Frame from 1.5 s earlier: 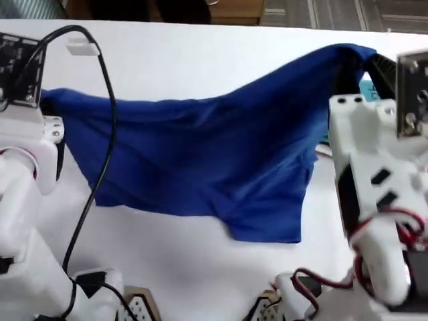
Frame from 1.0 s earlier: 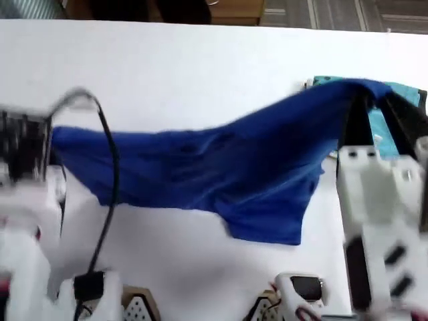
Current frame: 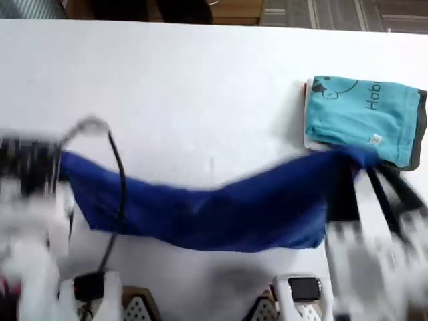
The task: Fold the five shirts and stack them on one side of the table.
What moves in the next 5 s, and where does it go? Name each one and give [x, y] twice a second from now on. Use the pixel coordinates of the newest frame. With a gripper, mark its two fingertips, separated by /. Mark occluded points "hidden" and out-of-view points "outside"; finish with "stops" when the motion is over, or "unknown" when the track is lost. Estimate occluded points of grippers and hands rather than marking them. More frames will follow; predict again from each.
blue printed shirt: [211, 207] [204, 185] [197, 163] [195, 156] [196, 162] [199, 170] [201, 177] stops
left gripper: [64, 164]/[59, 162] [82, 132]/[77, 131] [100, 100]/[96, 100] [103, 99]/[99, 99] [101, 130]/[97, 130] [103, 169]/[99, 168] [105, 207]/[100, 206] [108, 200]/[95, 198] [112, 193]/[89, 190] [106, 164]/[86, 161] [119, 160]/[107, 157]
right gripper: [346, 159]/[361, 159] [316, 117]/[327, 117] [286, 76]/[293, 75] [278, 76]/[282, 75] [283, 113]/[287, 112] [286, 158]/[291, 156] [290, 202]/[295, 200] [291, 199]/[299, 195] [293, 196]/[303, 190] [275, 165]/[288, 158] [253, 148]/[263, 143]

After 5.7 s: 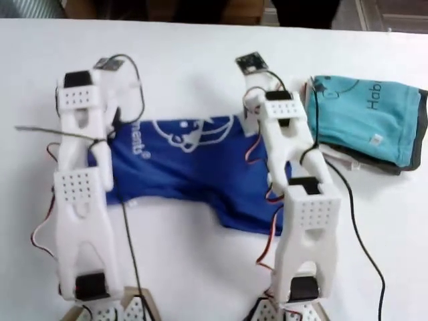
left gripper: [112, 138]/[106, 137] [111, 134]/[104, 133] [122, 158]/[114, 156] [117, 190]/[108, 187] [111, 194]/[102, 191] stops
right gripper: [251, 132]/[257, 130] [256, 126]/[261, 124] [264, 145]/[271, 143] [241, 201]/[248, 197] [235, 217]/[242, 212] [222, 224]/[235, 215] [240, 215]/[247, 210] [244, 205]/[250, 201] [240, 189]/[246, 185] [238, 175]/[244, 171] [237, 165]/[247, 159]

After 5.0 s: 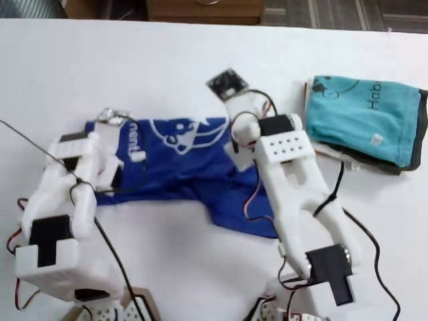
blue printed shirt: [189, 167] [189, 167] [189, 167] [189, 167] [189, 167] [189, 167] [189, 167] [189, 167] [189, 167] [184, 160] [183, 156]
right gripper: [237, 165]/[247, 159] [221, 197]/[231, 189] [218, 167]/[226, 161] [222, 165]/[229, 160] [248, 185]/[255, 181] [261, 192]/[268, 188] [243, 227]/[253, 220] [235, 237]/[248, 228] [239, 225]/[245, 221] [235, 186]/[241, 182] [229, 158]/[234, 154]

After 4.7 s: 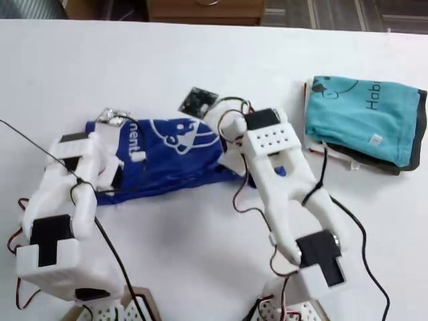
right gripper: [234, 170]/[239, 166] [239, 151]/[247, 146] [251, 155]/[264, 149] [250, 179]/[263, 174] [256, 175]/[265, 170] [260, 153]/[266, 149] [260, 136]/[268, 133] [242, 147]/[253, 143] [218, 158]/[227, 153] [210, 156]/[218, 151] [225, 149]/[232, 144]

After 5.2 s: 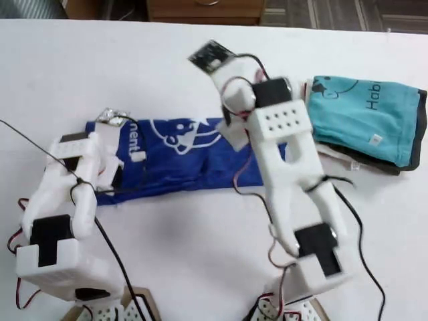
left gripper: [111, 194]/[102, 191] [111, 194]/[102, 191] [111, 194]/[102, 191] [111, 194]/[102, 191] [111, 194]/[102, 191] [111, 194]/[102, 191] [106, 187]/[96, 184] [98, 176]/[81, 174] [90, 169]/[68, 168] [90, 172]/[75, 170] [94, 169]/[86, 168]
right gripper: [234, 144]/[241, 140] [273, 199]/[280, 196] [284, 189]/[291, 187] [271, 177]/[278, 175] [271, 173]/[278, 171] [284, 195]/[292, 193] [291, 208]/[299, 207] [294, 213]/[302, 213] stops

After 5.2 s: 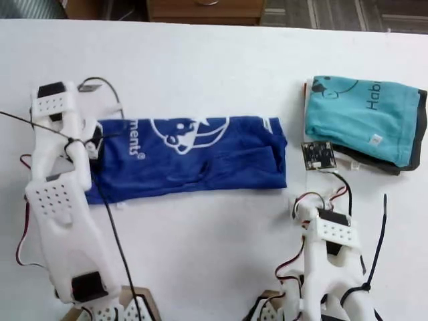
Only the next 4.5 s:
blue printed shirt: [184, 157] [161, 160] [138, 163] [115, 167] [142, 164] [147, 162] stops
left gripper: [96, 169]/[91, 167] [84, 165]/[79, 165] [72, 162]/[67, 162] [60, 159]/[56, 159] [139, 150]/[134, 148] [174, 160]/[169, 157] [194, 156]/[174, 150] [124, 141]/[110, 138] [146, 156]/[134, 152] [167, 173]/[159, 169]

